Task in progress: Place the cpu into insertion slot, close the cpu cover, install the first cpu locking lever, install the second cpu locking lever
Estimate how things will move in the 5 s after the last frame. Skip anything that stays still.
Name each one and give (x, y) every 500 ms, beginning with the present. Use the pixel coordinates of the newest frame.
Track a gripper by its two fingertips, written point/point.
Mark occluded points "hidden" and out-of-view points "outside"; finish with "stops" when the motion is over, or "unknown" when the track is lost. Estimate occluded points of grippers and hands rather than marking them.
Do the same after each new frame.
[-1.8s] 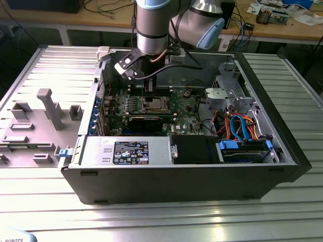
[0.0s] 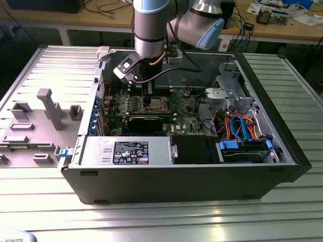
gripper: (147, 102)/(147, 102) (147, 104)/(147, 104) (146, 105)/(146, 104) (146, 105)/(146, 105) (147, 104)/(147, 104) (147, 102)/(146, 102) (151, 102)/(151, 102) (156, 102)/(156, 102) stops

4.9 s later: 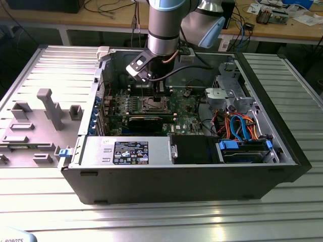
gripper: (157, 101)/(157, 101) (157, 99)/(157, 99) (157, 97)/(157, 97) (157, 93)/(157, 93) (157, 90)/(157, 90) stops

